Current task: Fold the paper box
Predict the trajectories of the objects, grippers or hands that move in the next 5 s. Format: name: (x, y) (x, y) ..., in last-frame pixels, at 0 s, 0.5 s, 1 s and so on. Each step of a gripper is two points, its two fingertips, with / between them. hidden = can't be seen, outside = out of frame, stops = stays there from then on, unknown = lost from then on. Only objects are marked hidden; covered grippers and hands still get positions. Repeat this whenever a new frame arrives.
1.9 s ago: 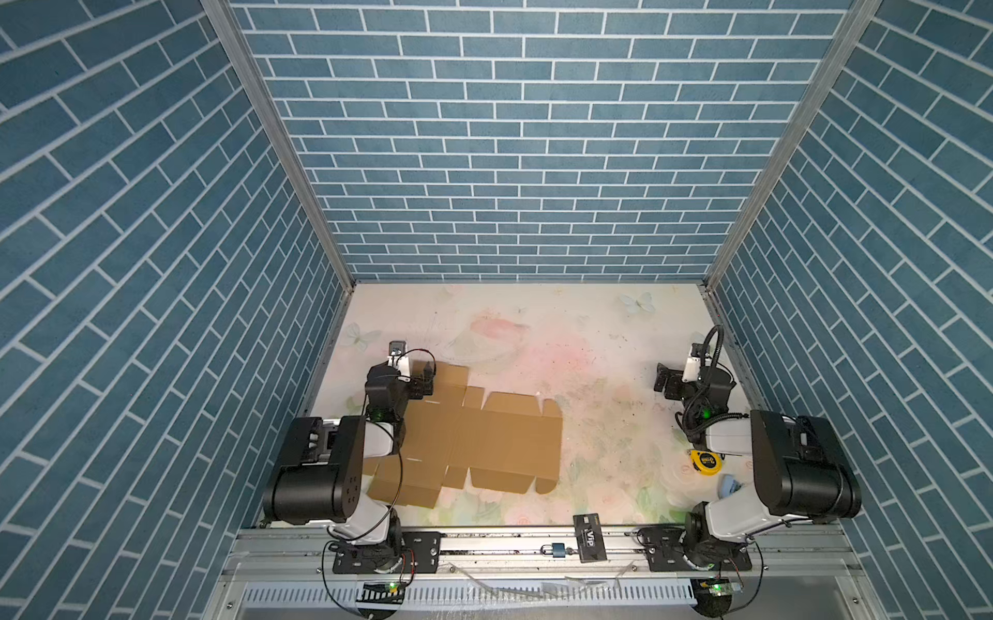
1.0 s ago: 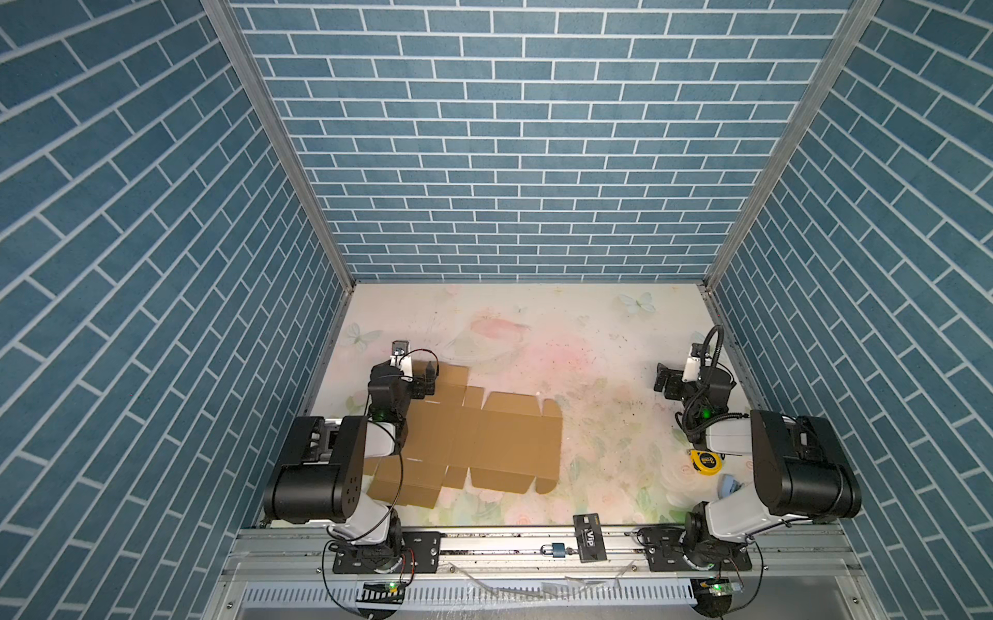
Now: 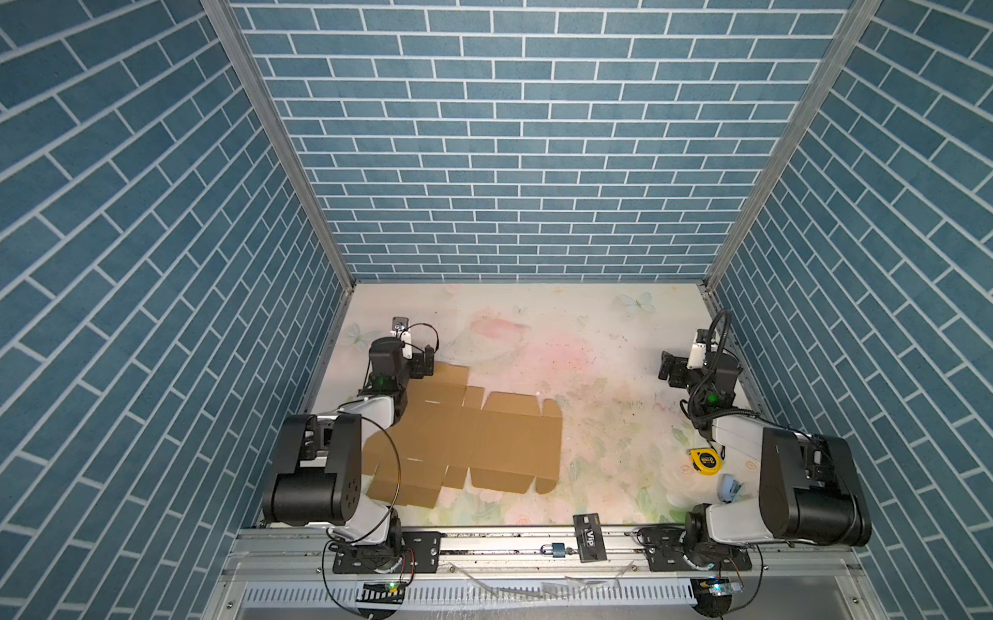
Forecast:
brown cardboard box: (456, 436) (456, 436) (456, 436) (456, 436) (456, 436) (456, 436) (477, 420) (497, 403) (508, 395) (511, 396) (503, 389)
robot's left gripper: (391, 346)/(428, 347) (389, 342)/(427, 342) (375, 359)/(414, 356) (378, 360)/(416, 357) (379, 360)/(417, 357) (381, 361)/(420, 357) (392, 358)/(429, 357) (412, 353)/(444, 357) (419, 356)/(447, 361) (435, 365)/(445, 368) (440, 368)/(440, 368)
robot's right gripper: (664, 354)/(700, 359) (631, 325)/(664, 323) (550, 334)/(575, 323) (493, 353)/(511, 343) (459, 370)/(473, 361) (450, 376)/(457, 372) (458, 372)/(459, 372) (510, 330)/(510, 329) (517, 336)/(517, 335) stops

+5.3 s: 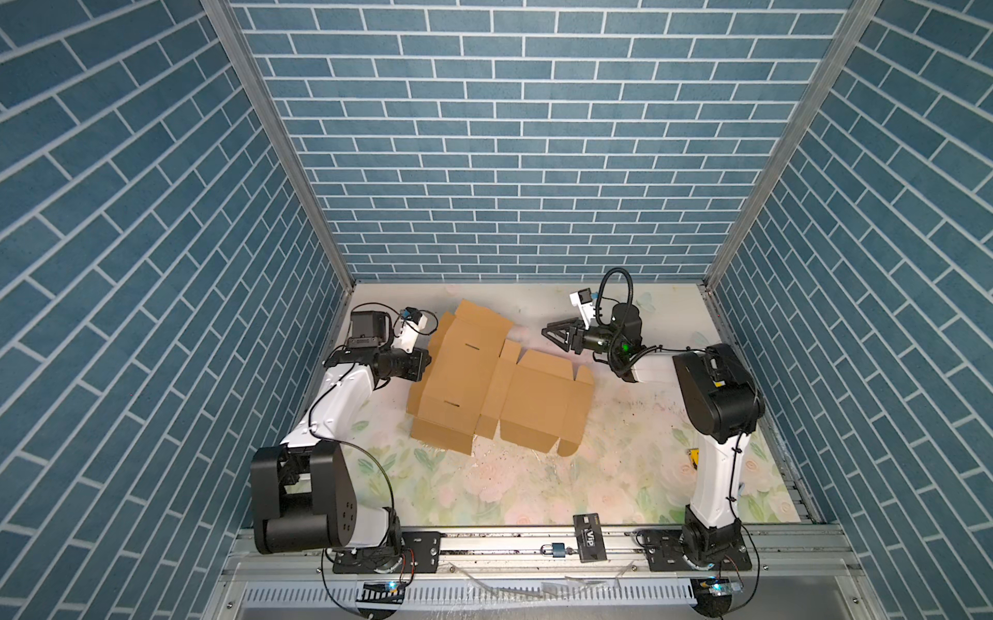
robot's right gripper: (542, 331)/(547, 326) (522, 341)/(531, 335) (507, 347)/(517, 341) (502, 355)/(510, 350) (500, 363)/(507, 359) (496, 369)/(504, 364) (495, 366)/(502, 360) (494, 370)/(501, 364) (493, 370)/(501, 364) (496, 375)/(504, 368) (499, 350)/(511, 344)

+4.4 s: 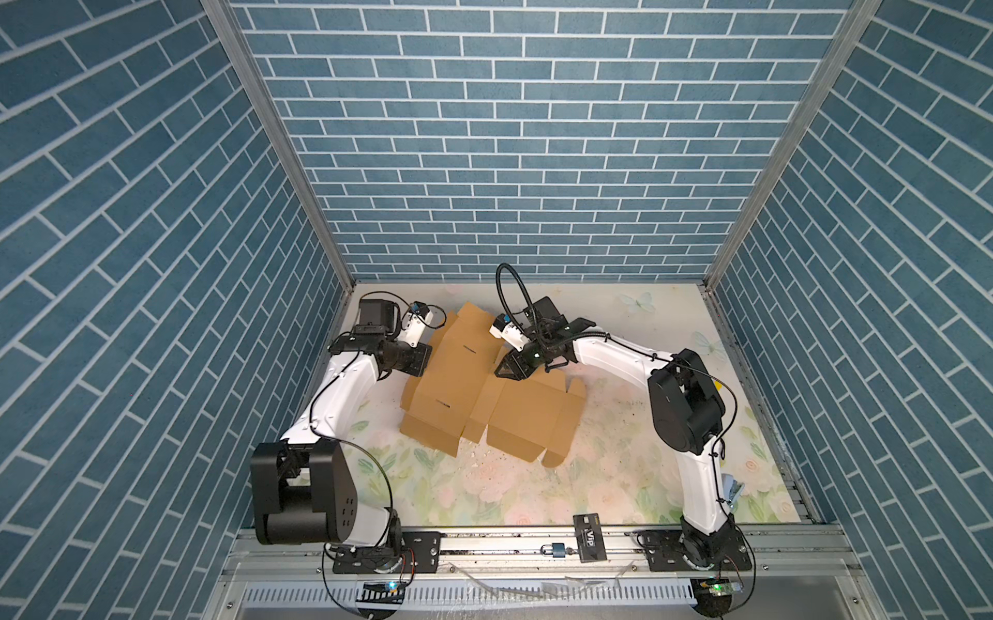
robot's right gripper: (495, 374)/(503, 367) (499, 352)/(511, 347) (497, 354)/(509, 349) (503, 348)/(515, 343) (497, 355)/(507, 350) (498, 366)/(509, 362) (496, 372)/(506, 368) (494, 374)/(504, 371) (494, 381)/(503, 378) (495, 387)/(504, 383) (497, 339)/(504, 337)

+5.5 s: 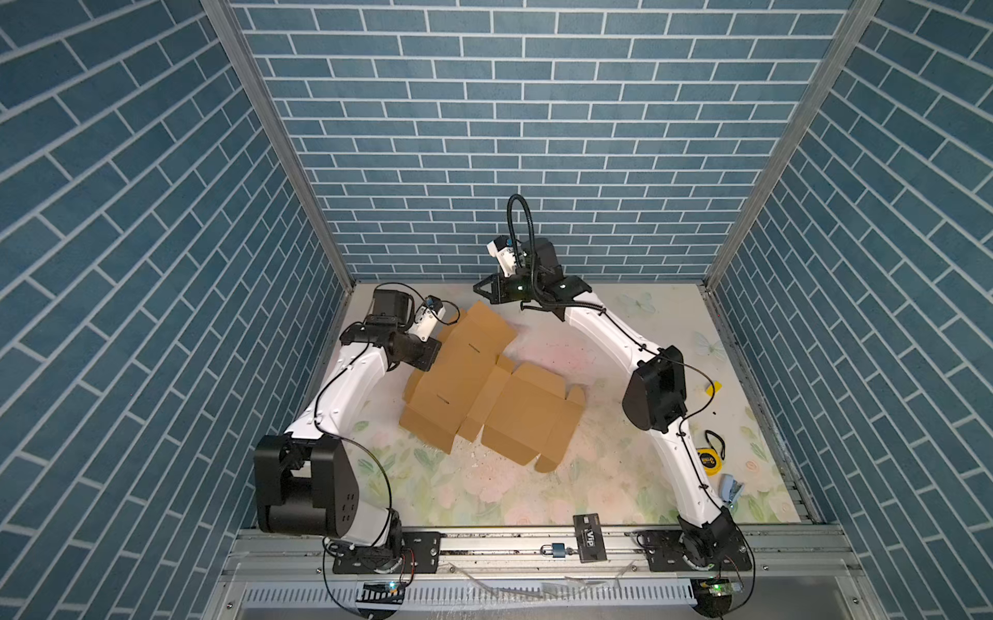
brown cardboard box: (489, 389) (490, 392) (490, 394) (490, 395) (490, 395) (493, 399) (503, 406) (498, 395) (494, 394) (490, 396) (483, 401)
robot's left gripper: (434, 351)/(435, 351) (438, 351)/(438, 352) (437, 352)/(438, 352) (437, 352)/(438, 352) (438, 353)/(438, 354) (438, 355)/(439, 355) (477, 340)/(477, 340) (491, 321)/(491, 322) (495, 328)/(495, 328) stops
robot's right gripper: (473, 288)/(473, 288) (464, 296)/(464, 296) (458, 319)/(459, 318) (463, 324)/(463, 324) (460, 336)/(460, 336) (454, 337)/(454, 337) (549, 309)/(551, 309) (576, 314)/(581, 312) (553, 337)/(560, 332) (541, 353)/(546, 346) (533, 368)/(537, 360)

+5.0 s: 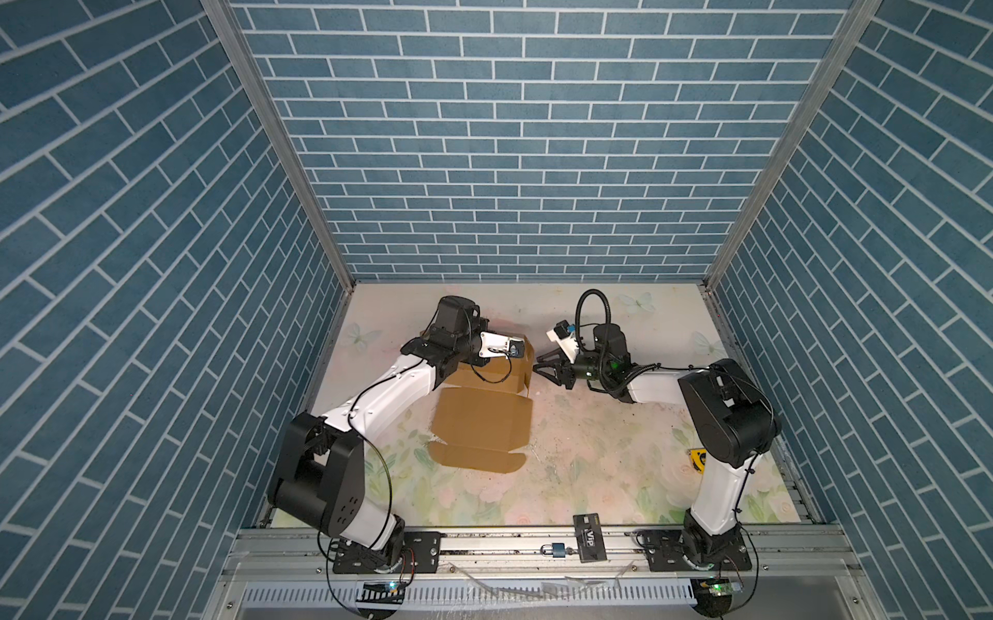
robot's right gripper: (532, 368)/(537, 361) (523, 375)/(531, 361) (517, 370)/(529, 353) (516, 376)/(532, 358) (514, 379)/(530, 360) (510, 376)/(524, 357) (505, 367)/(519, 351) (504, 360)/(516, 350) (500, 361)/(513, 351) stops

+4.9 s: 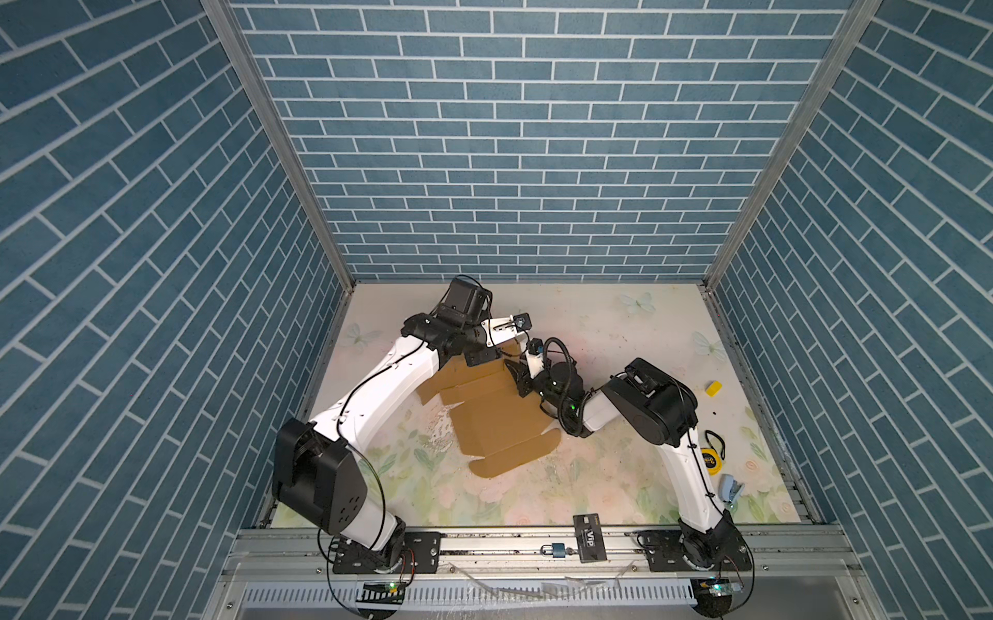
robot's left gripper: (493, 329)/(499, 351) (446, 324)/(465, 332) (458, 357)/(474, 358) (475, 360)/(488, 360) (476, 357)/(489, 356) stops

